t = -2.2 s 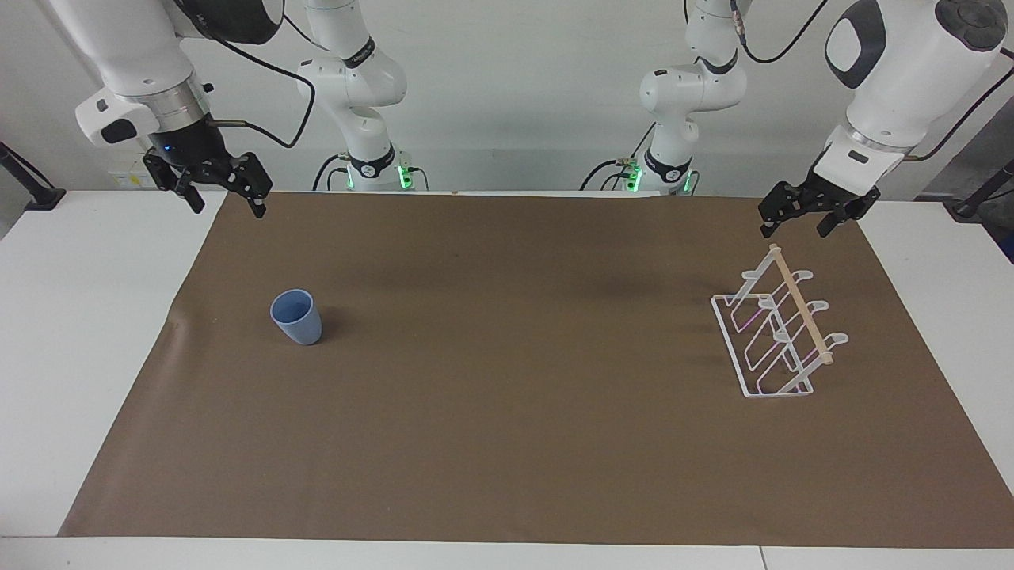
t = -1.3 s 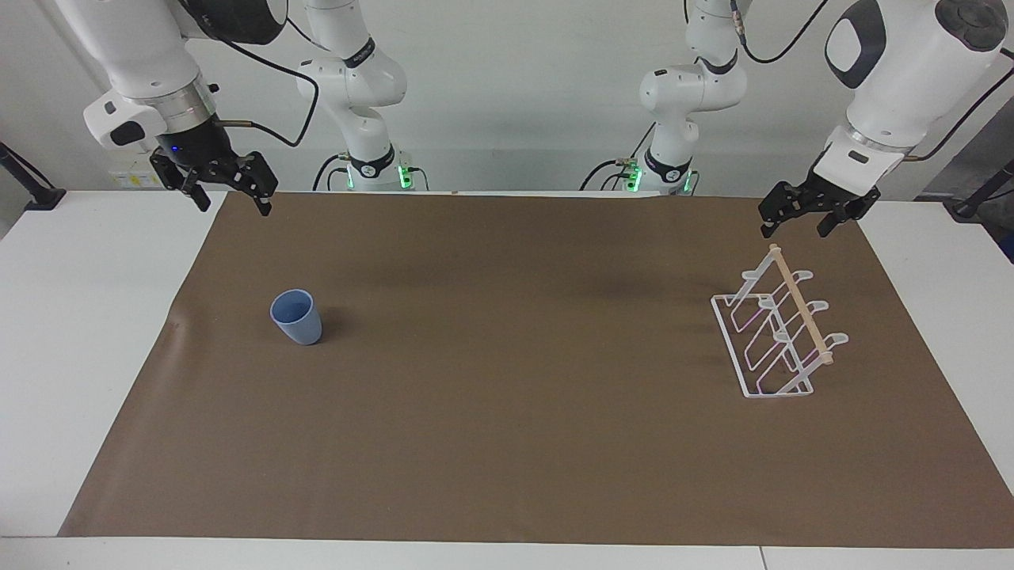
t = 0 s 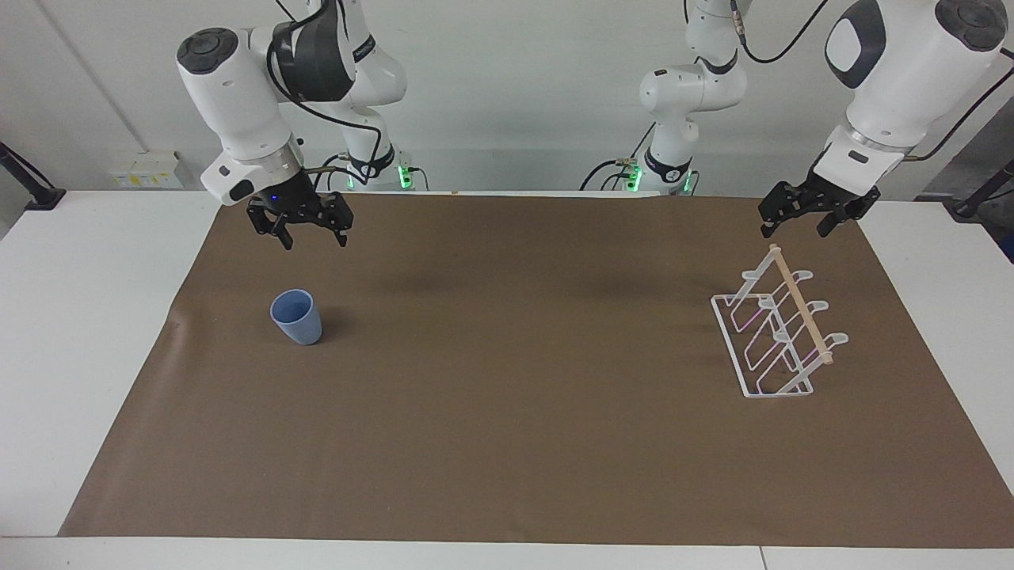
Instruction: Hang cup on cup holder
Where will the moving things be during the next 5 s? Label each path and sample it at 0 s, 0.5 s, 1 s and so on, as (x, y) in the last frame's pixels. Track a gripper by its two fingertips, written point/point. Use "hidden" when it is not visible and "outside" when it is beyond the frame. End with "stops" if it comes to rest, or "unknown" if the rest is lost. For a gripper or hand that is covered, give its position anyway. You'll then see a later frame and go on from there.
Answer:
blue plastic cup: (296, 317) (296, 317) (296, 317) (296, 317) (296, 317) (298, 318) (301, 320) (301, 320) (302, 316) (330, 303) (383, 279)
robot's right gripper: (292, 247)/(342, 244) (301, 272)/(348, 267) (295, 291)/(341, 283) (301, 310)/(347, 302) (304, 315)/(349, 307) (312, 316)/(343, 310) (322, 316)/(334, 314) (320, 315)/(323, 314) (321, 312)/(324, 312) (340, 295)/(343, 294) (393, 269)/(396, 268)

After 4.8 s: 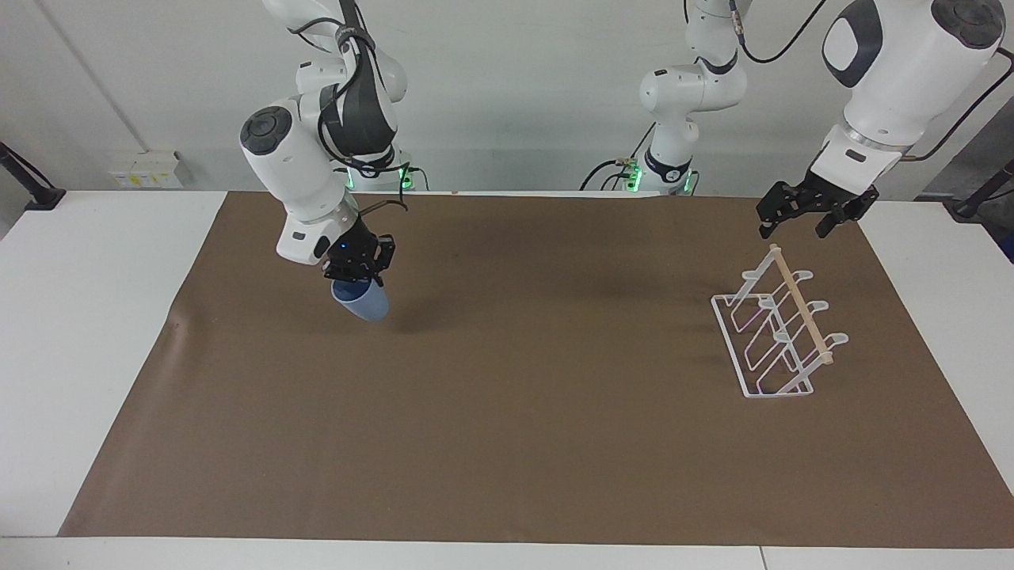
blue plastic cup: (360, 296) (410, 260) (459, 225) (512, 201) (556, 187) (565, 183) (562, 185) (562, 187) (559, 188) (560, 188) (568, 190)
robot's left gripper: (768, 232)/(821, 231) (749, 230)/(793, 222) (696, 227)/(702, 196) (645, 222)/(635, 181) (608, 212)/(601, 171) (594, 205)/(587, 165) (582, 208)/(575, 169) (586, 216)/(577, 178) (583, 212)/(576, 183) stops
robot's right gripper: (376, 286)/(379, 284) (425, 241)/(427, 239) (466, 194)/(468, 192) (523, 181)/(525, 178) (560, 165)/(562, 162) (566, 161)/(568, 158) (565, 165)/(567, 162) (565, 165)/(567, 162) (562, 167)/(564, 165) (562, 167)/(564, 165) (554, 175)/(572, 151)

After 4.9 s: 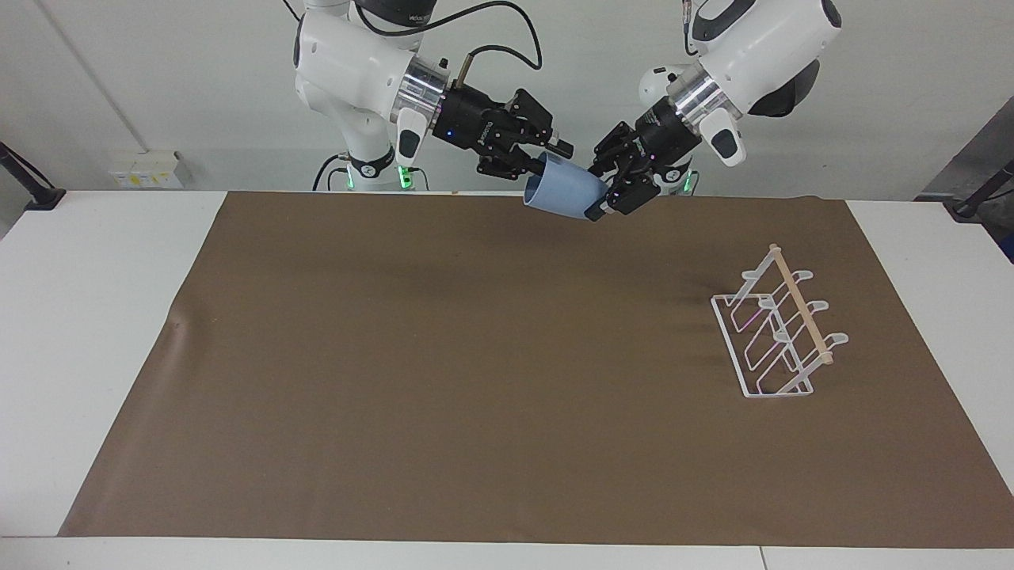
blue plastic cup: (566, 188) (582, 196) (633, 228) (700, 256) (768, 283) (813, 308) (821, 326) (814, 333) (809, 334) (796, 336) (764, 350)
robot's left gripper: (590, 215)/(582, 186) (607, 224)/(598, 196) (657, 249)/(652, 224) (726, 272)/(729, 248) (795, 295)/(802, 271) (838, 316)/(850, 292) (837, 340)/(851, 314) (831, 344)/(846, 318) (826, 346)/(841, 320) (813, 347)/(828, 322) (800, 349)/(823, 318)
robot's right gripper: (557, 173)/(571, 155) (540, 181)/(571, 141) (506, 204)/(549, 167) (428, 214)/(480, 185) (334, 196)/(390, 181) (252, 213)/(308, 210) (234, 221)/(290, 221) stops

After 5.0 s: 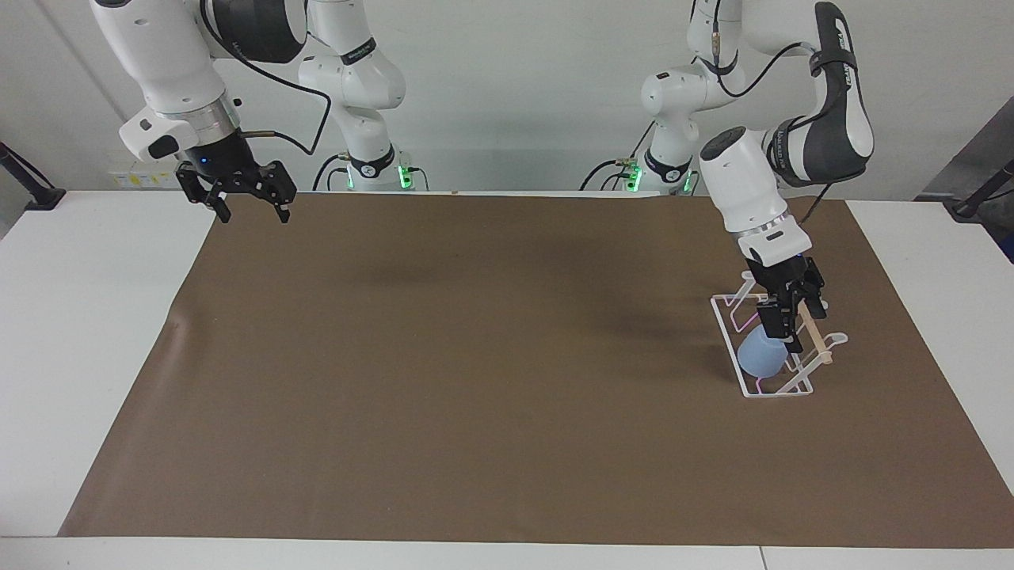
robot's left gripper: (800, 349)/(823, 318) (796, 350)/(820, 319) (793, 349)/(813, 319) (785, 324)/(811, 294) (770, 289)/(813, 267) (761, 244)/(815, 236) (759, 227)/(814, 220) (754, 224)/(808, 220) (749, 220)/(805, 219) (753, 216)/(809, 216) (760, 204)/(815, 207)

